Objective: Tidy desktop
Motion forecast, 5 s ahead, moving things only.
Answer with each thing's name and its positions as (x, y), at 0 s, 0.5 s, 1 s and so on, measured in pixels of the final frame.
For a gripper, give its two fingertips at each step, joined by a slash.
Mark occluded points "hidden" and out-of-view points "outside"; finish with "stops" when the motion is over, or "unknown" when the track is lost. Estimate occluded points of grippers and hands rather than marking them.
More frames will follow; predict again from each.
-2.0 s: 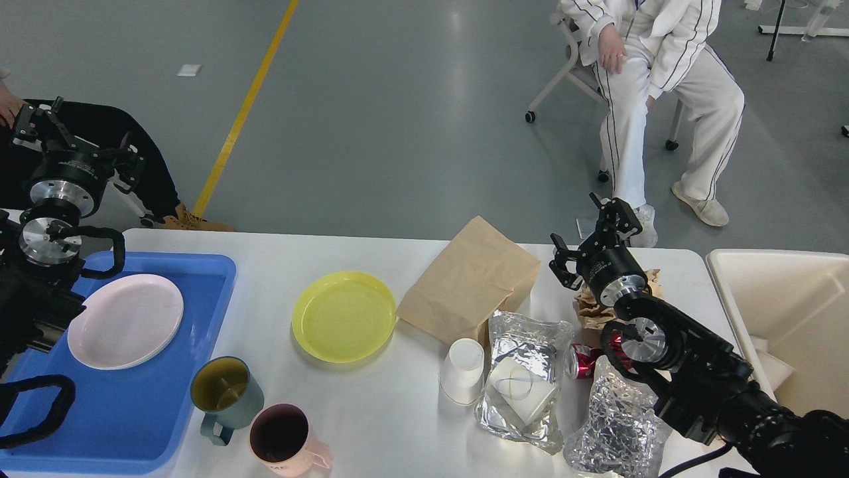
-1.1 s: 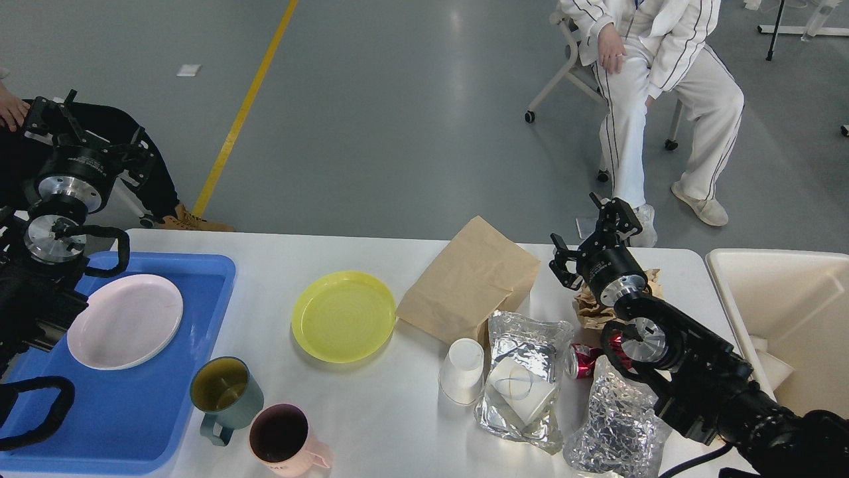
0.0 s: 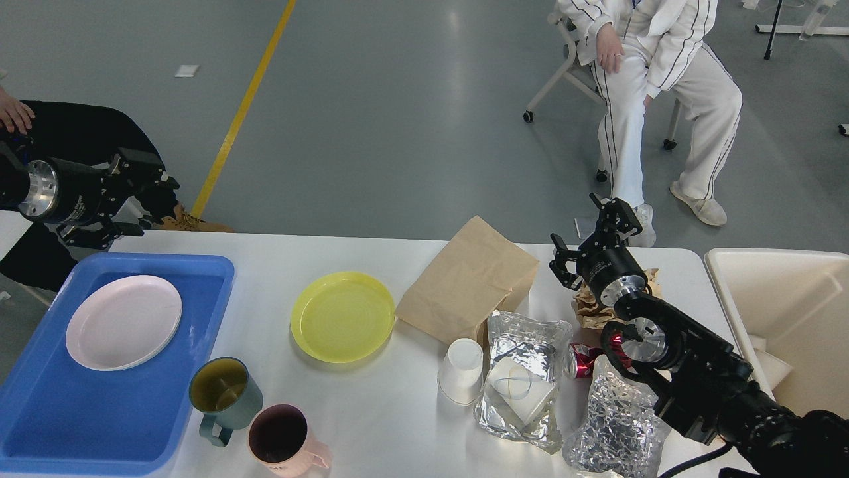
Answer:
teal mug: (227, 398) (227, 398) (227, 398) (227, 398) (227, 398) (227, 398) (227, 398) (227, 398) (227, 398) (223, 403) (215, 384)
robot's left gripper: (182, 166)/(156, 211) (132, 223)/(72, 246) (146, 264)/(74, 274) (175, 305)/(104, 306) (199, 379)/(133, 381) (213, 403)/(149, 406) (211, 402)/(148, 404) (223, 388)/(164, 390) (218, 398)/(188, 400) (190, 404)/(190, 404) (197, 390)/(197, 390)

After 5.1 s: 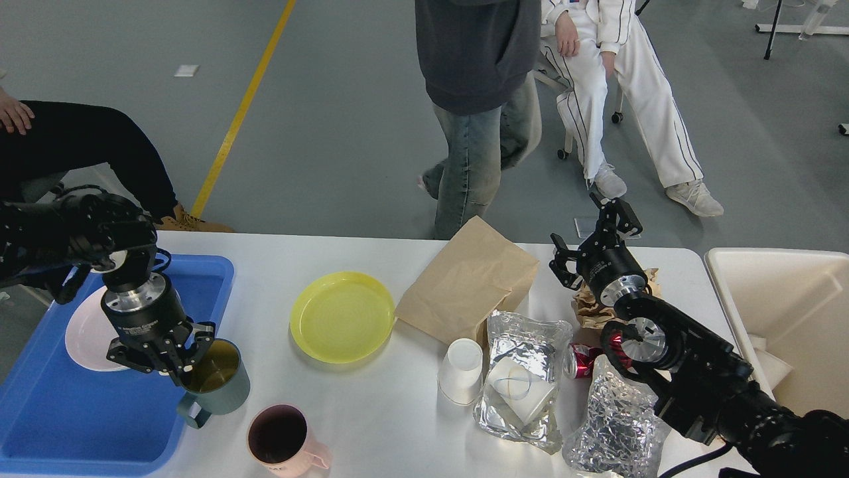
teal mug: (214, 380) (122, 355) (60, 373) (39, 388) (62, 390) (65, 392) (56, 400) stops
robot's left gripper: (188, 384)/(188, 384) (117, 325)/(117, 325) (11, 382)/(11, 382) outside (23, 403)/(23, 404) (37, 394)/(13, 408) (48, 372)/outside (43, 318)/outside (146, 239)/(73, 245) (235, 212)/(166, 205) (317, 260)/(255, 249)

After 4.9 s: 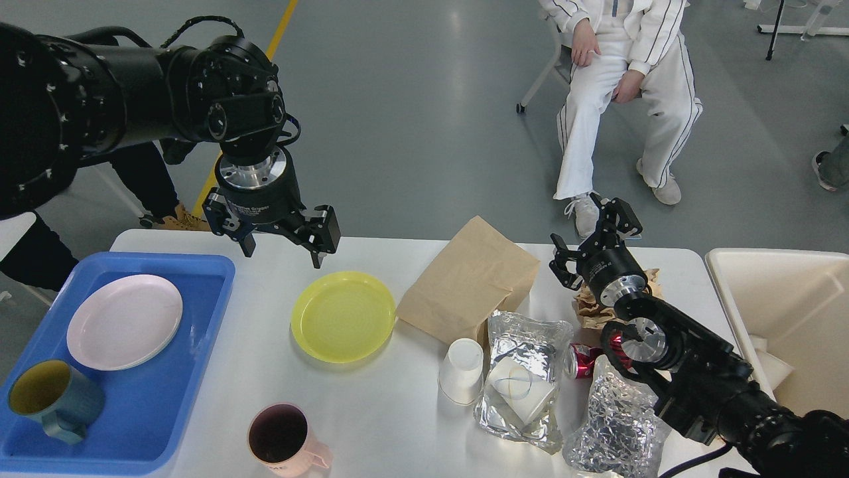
pink mug: (287, 441) (287, 441) (287, 441) (287, 441) (287, 441) (287, 441) (287, 441) (284, 442) (273, 366) (202, 355) (136, 361)
robot's left gripper: (306, 247)/(243, 236) (320, 330)/(262, 321) (305, 384)/(247, 378) (291, 406)/(232, 402) (270, 423)/(213, 420) (262, 432)/(227, 430) (252, 436)/(238, 435) (247, 438)/(247, 438) (246, 387)/(246, 387) (142, 321)/(142, 321) (95, 365)/(95, 365)

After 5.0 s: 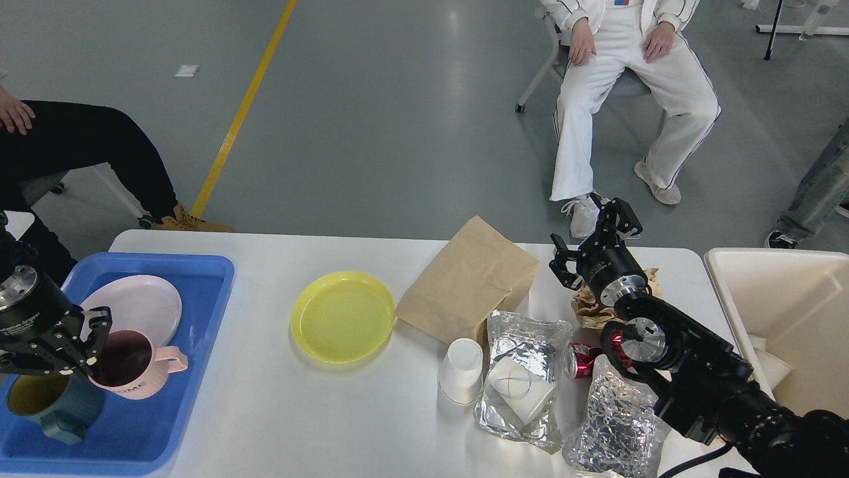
pink mug: (134, 365) (106, 394) (110, 399) (102, 410) stops
robot's left gripper: (93, 369)/(93, 369) (56, 409)/(56, 410) (67, 408)/(61, 411) (88, 396)/(40, 419) (72, 329)/(2, 359) (77, 168)/outside (177, 147)/(104, 156) (202, 212)/(134, 220) (206, 210)/(140, 219) (207, 210)/(140, 218) (215, 197)/(150, 205)

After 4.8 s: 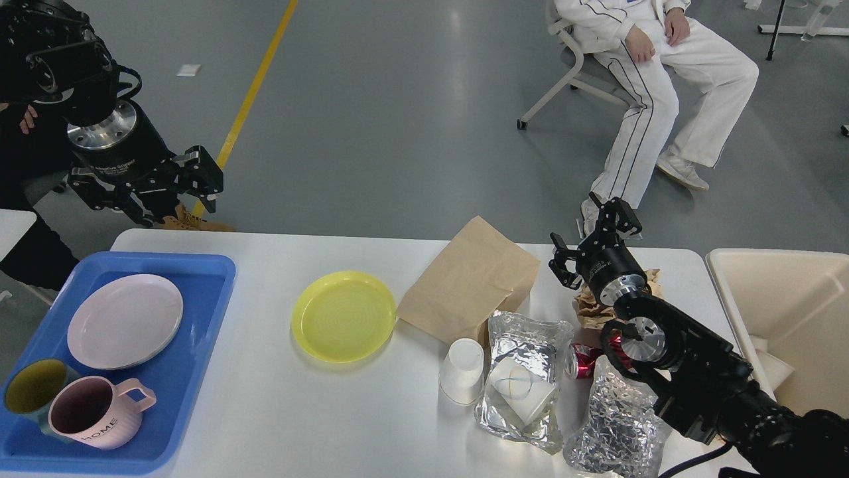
robot's left gripper: (207, 208)/(140, 216) (244, 198)/(181, 203) (232, 223)/(174, 230) (236, 278)/(183, 292) (265, 288)/(214, 302) (295, 297)/(244, 304) (287, 311)/(237, 320) (290, 315)/(242, 329) (301, 317)/(254, 333) (298, 318)/(254, 335) (295, 328)/(260, 342)

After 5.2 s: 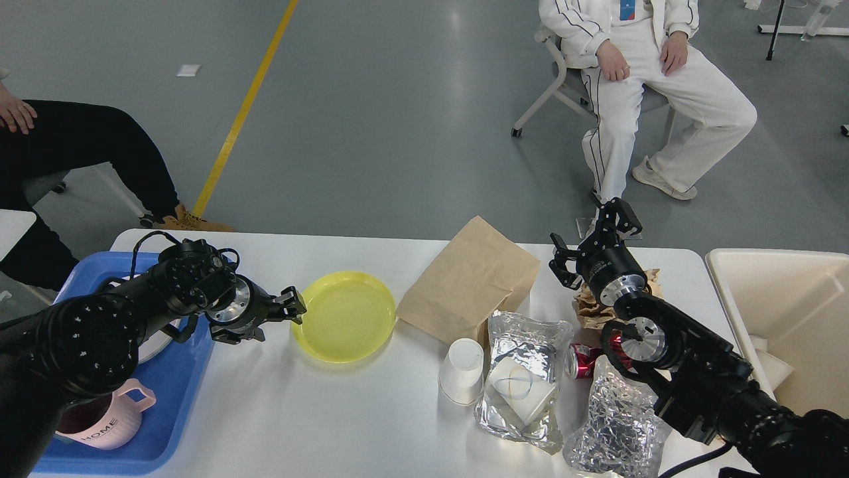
yellow plate: (344, 317) (344, 317) (344, 317) (344, 317) (344, 317) (344, 317) (344, 317) (338, 322) (311, 325) (281, 276) (243, 248)
robot's left gripper: (295, 320)/(261, 335) (298, 307)/(266, 324) (304, 315)/(277, 329) (303, 323)/(284, 333) (300, 330)/(288, 336) (299, 333)/(288, 339) (298, 336)/(288, 341) (291, 341)/(289, 342) (259, 343)/(259, 343) (227, 292)/(227, 292) (134, 266)/(134, 266)

